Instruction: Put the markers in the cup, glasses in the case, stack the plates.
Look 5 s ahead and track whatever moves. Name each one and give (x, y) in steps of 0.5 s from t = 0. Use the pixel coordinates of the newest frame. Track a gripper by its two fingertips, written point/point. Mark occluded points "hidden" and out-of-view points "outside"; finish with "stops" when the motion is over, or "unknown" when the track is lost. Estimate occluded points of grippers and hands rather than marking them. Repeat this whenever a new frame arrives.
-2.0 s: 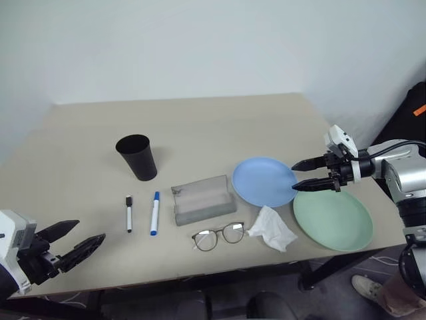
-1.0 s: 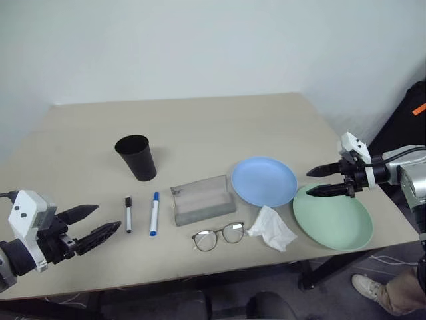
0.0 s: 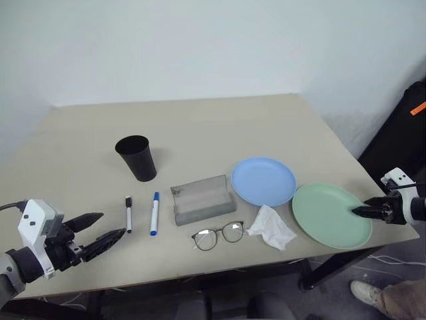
green plate: (332, 216) (333, 219) (322, 205) (290, 186) (266, 175) stops
white tissue: (272, 228) (272, 228) (272, 228) (272, 228) (272, 228) (272, 228) (272, 228) (272, 228) (272, 228) (271, 228) (266, 217)
left gripper: (104, 214)/(126, 229) (100, 215)/(122, 231) (99, 215)/(122, 229) (100, 217)/(123, 231) (100, 217)/(124, 230) (103, 214)/(126, 228) (106, 213)/(129, 227) (113, 209)/(134, 227) (121, 206)/(139, 234) (121, 212)/(139, 240) (122, 211)/(140, 241)
right gripper: (363, 203)/(351, 211) (355, 201)/(351, 202) (341, 171)/(337, 174) (312, 163)/(310, 165) (289, 159)/(287, 161) (286, 157)/(282, 161) (302, 161)/(294, 177) (284, 197)/(285, 219) (278, 209)/(280, 231) (272, 212)/(271, 225) (267, 207)/(265, 210)

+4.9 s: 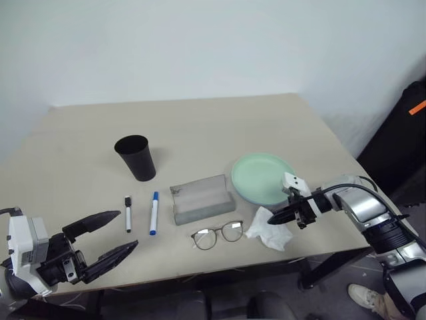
white tissue: (269, 229) (256, 165) (266, 175) (271, 172) stops
eyeglasses: (218, 236) (218, 236) (218, 236) (218, 236) (218, 236) (218, 236) (219, 235) (220, 232) (215, 206) (200, 197) (200, 195)
left gripper: (121, 212)/(138, 241) (128, 209)/(144, 237) (154, 197)/(168, 225) (198, 199)/(206, 225) (216, 213)/(220, 239) (224, 220)/(225, 239) (223, 225)/(225, 237) (225, 227)/(226, 233) (219, 202)/(221, 206) (203, 193)/(204, 195) (204, 191)/(204, 193)
right gripper: (269, 219)/(267, 223) (259, 157)/(257, 159) (266, 157)/(264, 166) (264, 153)/(265, 165) (263, 156)/(264, 168) (263, 158)/(264, 170) (263, 159)/(263, 171) (263, 159)/(263, 171) stops

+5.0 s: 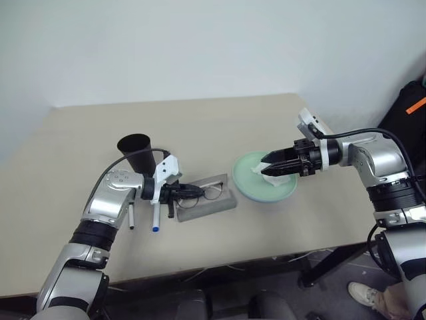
gray glasses case: (202, 200) (202, 200) (203, 200) (204, 199) (204, 201) (205, 205) stops
left gripper: (204, 191)/(204, 193) (200, 195)/(200, 197) (202, 183)/(205, 191) (205, 171)/(209, 185) (204, 171)/(208, 184) (203, 191)/(206, 199) (204, 209)/(205, 212) (189, 180)/(190, 183) (135, 190)/(150, 191) (125, 194)/(138, 194) (123, 197)/(134, 197)
right gripper: (260, 161)/(260, 172) (260, 161)/(260, 173) (259, 162)/(259, 174) (258, 163)/(258, 174) (258, 162)/(258, 174) (257, 162)/(257, 174) (256, 162)/(256, 174) (256, 162)/(256, 174) (256, 164)/(257, 176) (254, 154)/(255, 167) (254, 151)/(254, 165)

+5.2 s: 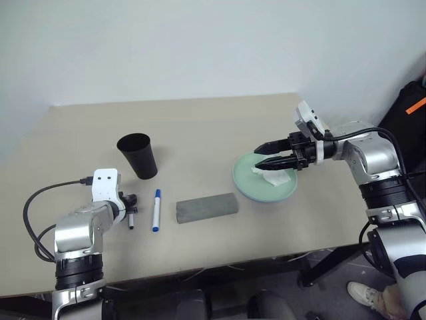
black-capped marker: (129, 214) (141, 181) (155, 142) (161, 107) (149, 112) (136, 118) (134, 136) (141, 157) hidden (141, 157) (141, 157)
left gripper: (125, 199)/(136, 198) (140, 166)/(145, 167) (156, 125)/(161, 125) (161, 85)/(166, 87) (146, 91)/(151, 92) (131, 98)/(136, 98) (120, 103)/(131, 104) (128, 109)/(150, 115) (154, 129)/(175, 137) (154, 185)/(174, 189) (150, 198)/(167, 199)

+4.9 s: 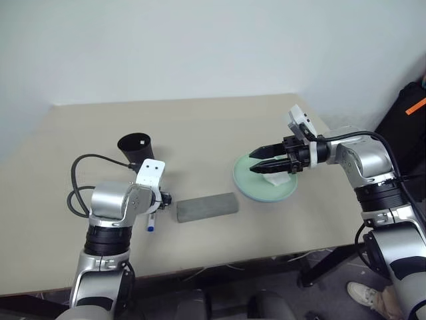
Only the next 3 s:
blue-capped marker: (153, 211) (147, 209) (154, 178) (168, 106) (130, 113) (132, 144) (133, 156)
left gripper: (150, 199)/(170, 199) (147, 197)/(158, 199) (156, 163)/(162, 165) (166, 91)/(173, 93) (121, 94)/(132, 95) (107, 98)/(135, 101) (96, 87)/(131, 95)

